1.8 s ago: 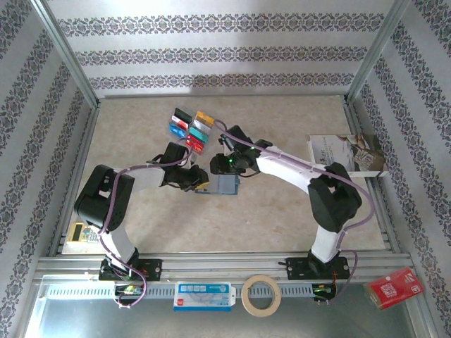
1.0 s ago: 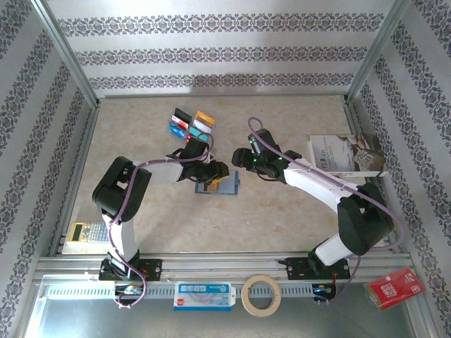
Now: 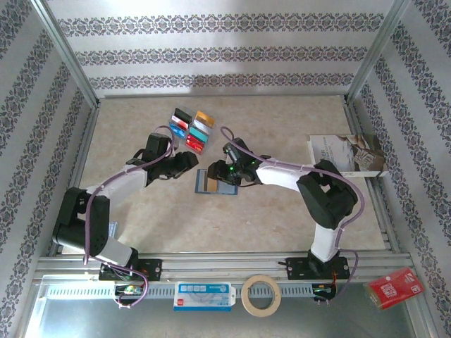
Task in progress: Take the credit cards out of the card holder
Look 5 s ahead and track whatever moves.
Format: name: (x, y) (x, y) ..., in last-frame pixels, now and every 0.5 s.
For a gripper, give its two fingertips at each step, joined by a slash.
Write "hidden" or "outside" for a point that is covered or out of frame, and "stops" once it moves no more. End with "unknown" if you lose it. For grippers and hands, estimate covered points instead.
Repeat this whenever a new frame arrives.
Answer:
robot's left gripper: (190, 166)/(198, 161) (201, 177)/(207, 173) (204, 175)/(208, 173) (203, 178)/(207, 176) (203, 178)/(207, 177) stops
robot's right gripper: (209, 175)/(218, 178) (211, 177)/(215, 179) (213, 177)/(216, 179) (214, 178)/(217, 180) (217, 179)/(220, 181) (218, 179)/(220, 180) (218, 180)/(219, 181) (216, 176)/(218, 177) (215, 178)/(217, 179) stops

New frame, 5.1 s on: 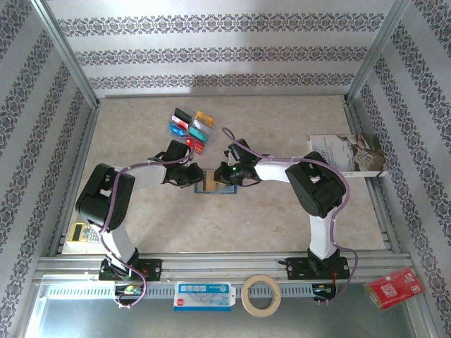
gold credit card: (209, 181) (210, 180) (212, 181) (212, 182) (214, 181) (217, 178) (222, 161) (222, 149) (213, 146) (203, 140) (208, 126)
robot's left gripper: (201, 178)/(204, 177) (199, 178)/(204, 176) (196, 179)/(202, 176) (206, 179)/(209, 178) (207, 180)/(210, 179) (204, 178)/(212, 175) (208, 163)/(219, 155) (216, 155)/(220, 151) (214, 149)/(214, 149) (192, 138)/(192, 137) (201, 120)/(202, 120)
robot's right gripper: (213, 180)/(215, 180) (216, 179)/(216, 179) (218, 182)/(219, 182) (218, 182)/(219, 182) (214, 179)/(217, 181) (222, 177)/(223, 177) (225, 160)/(226, 160) (224, 149)/(224, 150) (224, 145)/(228, 151) (233, 152)/(245, 162) (220, 162)/(239, 173)

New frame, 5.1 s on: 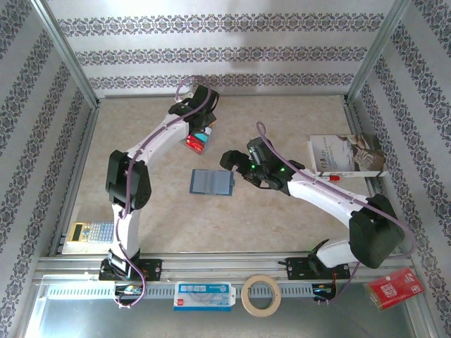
robot's left gripper: (202, 119)/(202, 118) (203, 116)/(204, 115) (203, 119)/(203, 118) (206, 119)/(206, 119) (206, 121)/(207, 119) (208, 120)/(211, 117) (211, 120)/(216, 116) (203, 113)/(213, 107) (157, 149)/(170, 140) (136, 184)/(155, 167) (144, 184)/(163, 169)
robot's right gripper: (223, 162)/(242, 173) (231, 166)/(250, 177) (231, 165)/(250, 177) (230, 163)/(249, 175) (229, 163)/(248, 175) (228, 163)/(247, 175) (228, 163)/(246, 175) (228, 164)/(246, 176) (211, 166)/(232, 173) (196, 174)/(218, 173) (200, 182)/(220, 177)

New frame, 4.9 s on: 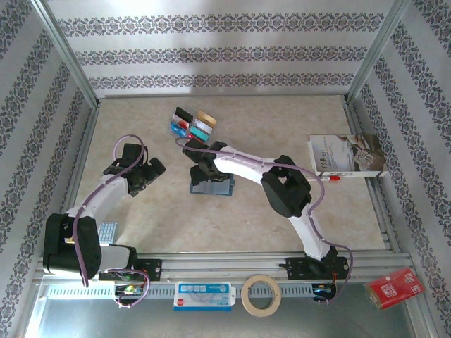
robot's left gripper: (140, 183)/(159, 167) (159, 180)/(174, 169) (180, 183)/(184, 179) (196, 188)/(198, 186) (196, 181)/(199, 179) (200, 184)/(203, 182) (203, 185)/(206, 183) (213, 182)/(219, 179) (217, 181)/(226, 177) (195, 173)/(205, 167) (193, 177)/(200, 173)
robot's right gripper: (199, 180)/(220, 175) (202, 183)/(217, 179) (207, 182)/(217, 180) (209, 182)/(216, 181) (209, 182)/(216, 181) (209, 181)/(216, 181) (208, 177)/(217, 178) (214, 157)/(223, 160) (223, 154)/(233, 160) (220, 162)/(230, 169) (208, 179)/(212, 181)

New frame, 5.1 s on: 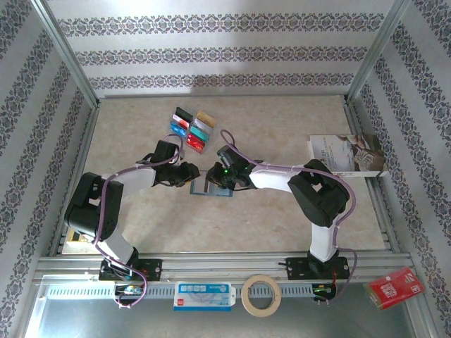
pale pink credit card: (202, 182) (202, 182) (202, 182) (202, 182) (202, 182) (203, 183) (205, 183) (206, 183) (206, 183) (207, 183) (215, 181)
robot's right gripper: (207, 178)/(211, 181) (207, 179)/(209, 181) (207, 178)/(210, 180) (208, 179)/(211, 181) (209, 179)/(212, 181) (213, 178)/(215, 180) (213, 179)/(215, 180) (213, 180)/(215, 181) (212, 181)/(214, 182) (213, 181)/(214, 181) (221, 179)/(221, 179)

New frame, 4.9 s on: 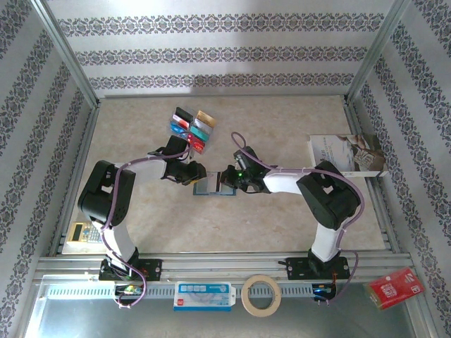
pale pink credit card: (214, 182) (218, 179) (221, 168) (217, 158) (213, 150) (211, 145) (209, 139) (210, 131) (208, 120) (200, 122) (202, 125)
robot's left gripper: (199, 178)/(206, 175) (197, 171)/(206, 167) (198, 169)/(209, 160) (207, 160)/(213, 154) (211, 148)/(211, 148) (209, 139)/(209, 138) (194, 148)/(197, 141) (166, 167)/(178, 153) (157, 172)/(171, 158) (157, 174)/(171, 159) (158, 176)/(171, 161)
robot's right gripper: (220, 180)/(221, 180) (224, 175)/(225, 175) (226, 165)/(226, 165) (221, 153)/(221, 153) (219, 148)/(221, 150) (215, 146)/(216, 148) (215, 148)/(215, 148) (216, 134)/(217, 134) (215, 124)/(215, 124) (205, 125)/(205, 125) (206, 124)/(206, 124)

